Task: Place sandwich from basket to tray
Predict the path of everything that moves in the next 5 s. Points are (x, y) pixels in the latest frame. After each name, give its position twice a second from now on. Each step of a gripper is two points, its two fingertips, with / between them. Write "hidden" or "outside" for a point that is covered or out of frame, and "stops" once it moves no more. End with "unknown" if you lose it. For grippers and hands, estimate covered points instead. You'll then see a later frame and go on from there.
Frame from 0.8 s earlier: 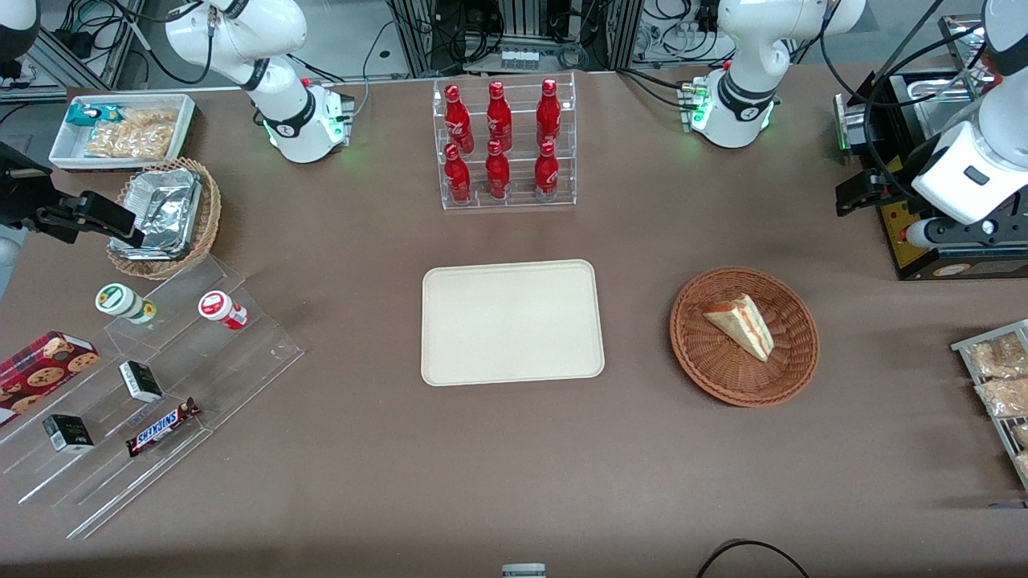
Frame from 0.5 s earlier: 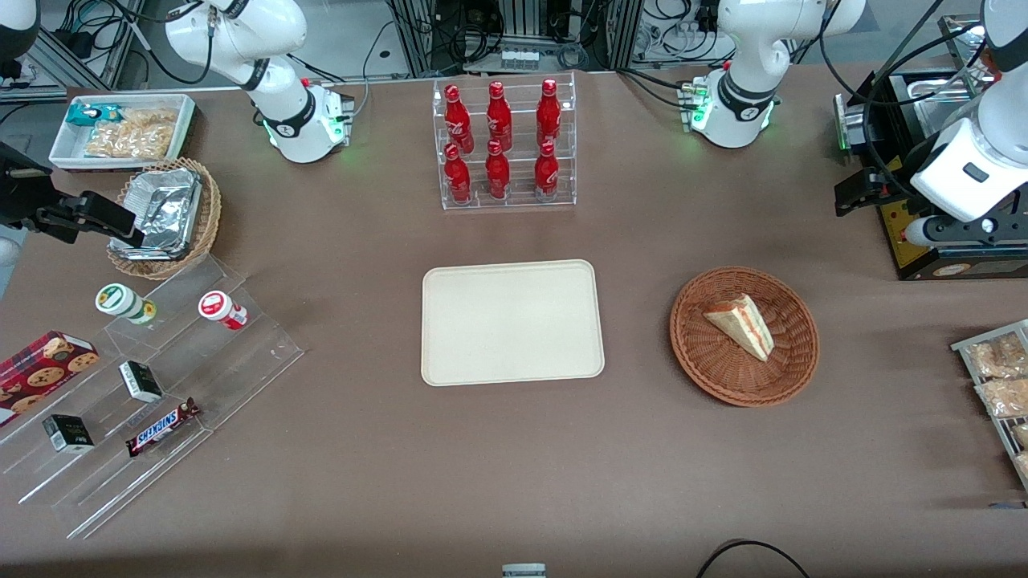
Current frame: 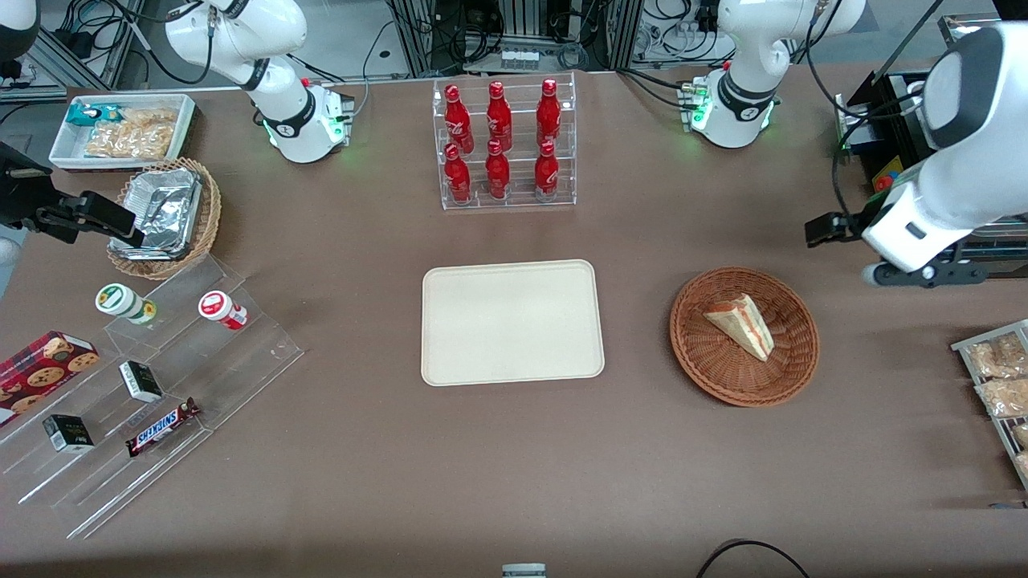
triangular sandwich: (742, 326) (742, 326) (742, 326) (742, 326) (742, 326) (742, 326) (746, 322) (740, 319) (671, 318) (593, 316) (545, 317)
gripper: (811, 242)/(870, 241) (770, 279)/(820, 278) (756, 288)/(802, 278) (738, 305)/(773, 278) (733, 316)/(761, 284) (728, 328)/(752, 295) (732, 320)/(743, 302) (743, 305)/(749, 299) (666, 291)/(673, 289) (588, 292)/(595, 291) (536, 299)/(543, 298)

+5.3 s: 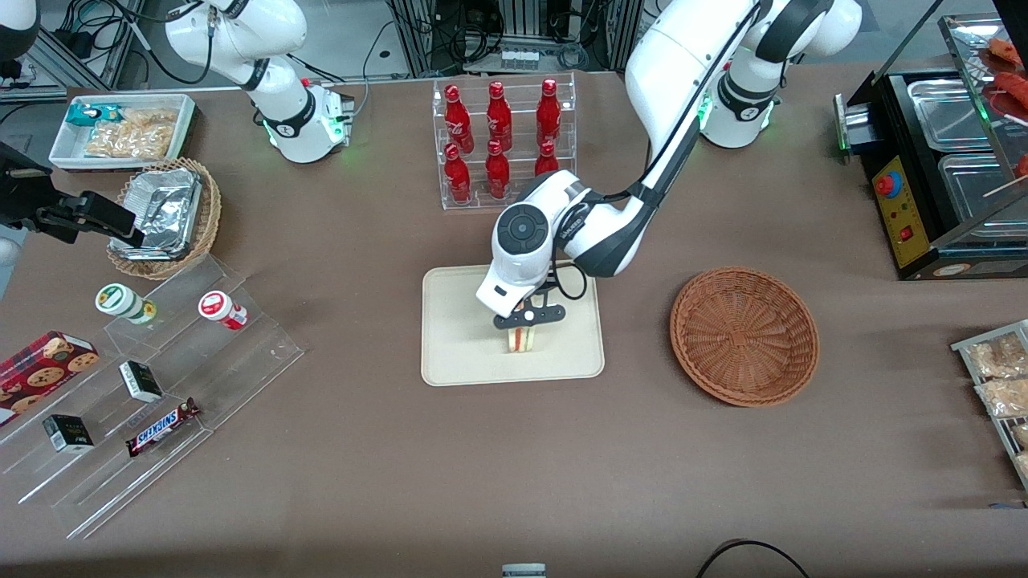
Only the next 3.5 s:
gripper: (519, 298)/(525, 297) (509, 302)/(516, 301) (495, 303)/(523, 298) (497, 289)/(543, 279) (546, 302)/(593, 286) (633, 309)/(683, 294) (734, 282)/(789, 271) (803, 239)/(862, 238)

